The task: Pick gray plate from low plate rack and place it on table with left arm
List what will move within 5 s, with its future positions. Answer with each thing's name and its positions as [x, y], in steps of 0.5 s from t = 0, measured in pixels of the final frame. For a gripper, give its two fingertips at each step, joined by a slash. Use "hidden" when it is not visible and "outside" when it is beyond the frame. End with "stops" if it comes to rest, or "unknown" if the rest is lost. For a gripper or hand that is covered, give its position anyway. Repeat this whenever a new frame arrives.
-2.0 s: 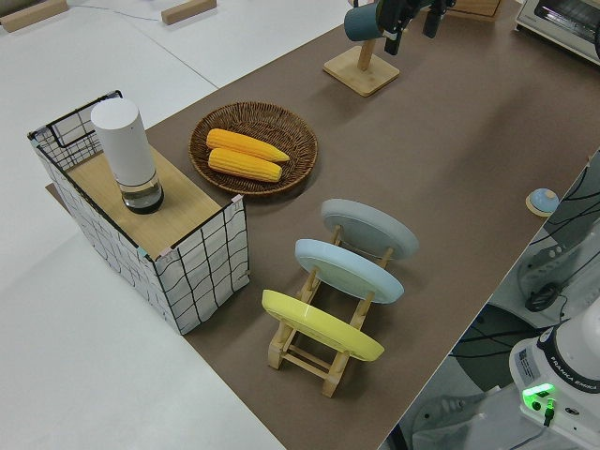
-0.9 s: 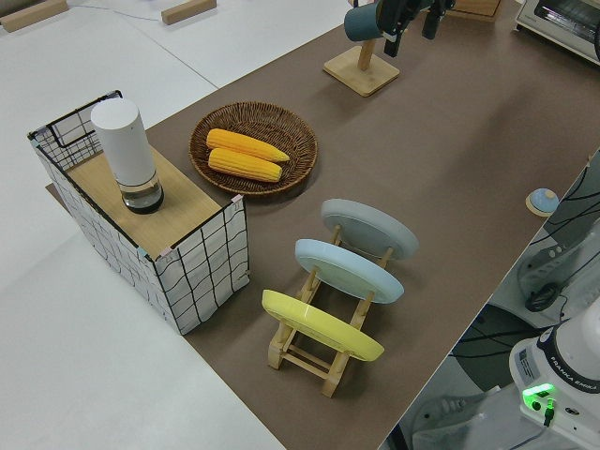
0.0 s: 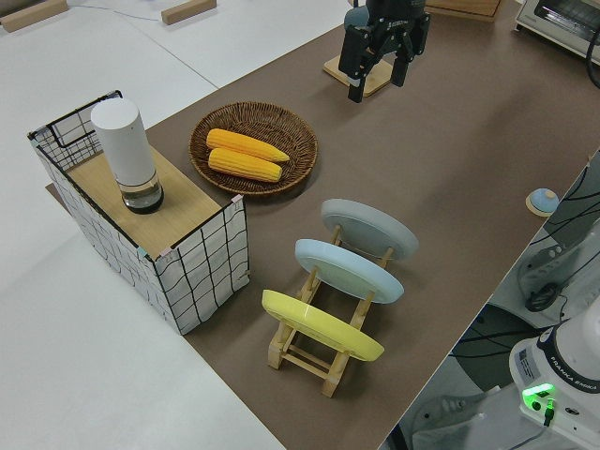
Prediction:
gray plate: [369, 230] [369, 230] [369, 230] [370, 229] [370, 228] [372, 224] [379, 210] [386, 195] [403, 172] [437, 135] [465, 109]
robot's left gripper: [393, 85]/[355, 99] [400, 123]/[364, 139] [393, 167]/[356, 184] [385, 194]/[349, 213] [382, 206]/[348, 225] [372, 217]/[356, 226] [367, 218]/[362, 221] [371, 207]/[367, 209] [393, 162]/[389, 163] [426, 120]/[423, 121] [461, 95]/[459, 97]

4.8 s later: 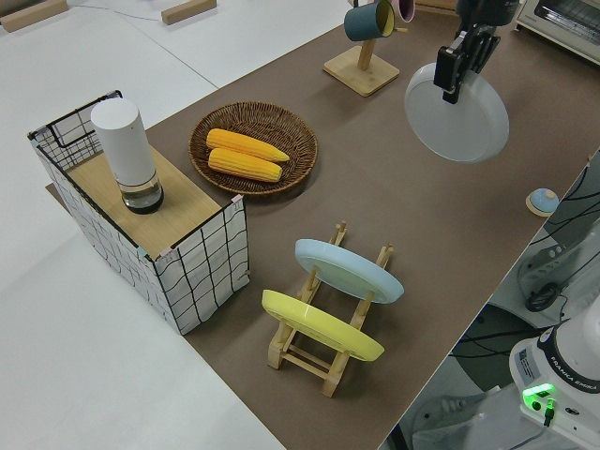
gray plate: [457, 112] [477, 104] [475, 118] [463, 143] [450, 168] [440, 184] [432, 194] [425, 200] [421, 204] stops
robot's left gripper: [450, 102]/[447, 103] [472, 92]/[469, 94] [465, 114]/[462, 116] [450, 144]/[447, 147] [437, 167]/[433, 170] [425, 185]/[422, 187] [420, 190]/[417, 192] [424, 180]/[397, 197] [416, 165]/[381, 188] [401, 135]/[367, 160] [394, 82]/[361, 106]

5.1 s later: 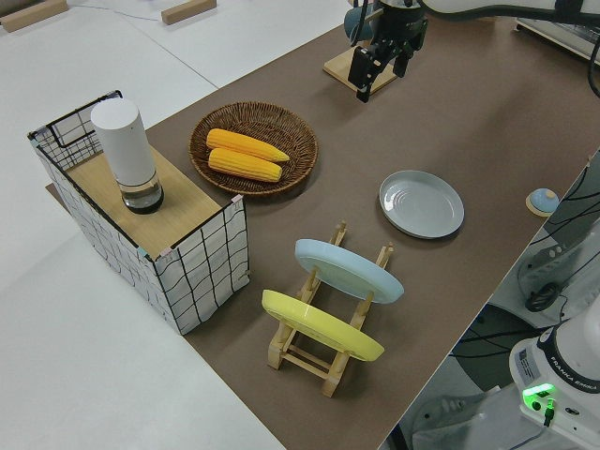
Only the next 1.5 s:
robot's left gripper: [395, 76]/[362, 99] [408, 39]/[376, 62] [413, 46]/[380, 66] [426, 41]/[392, 59]

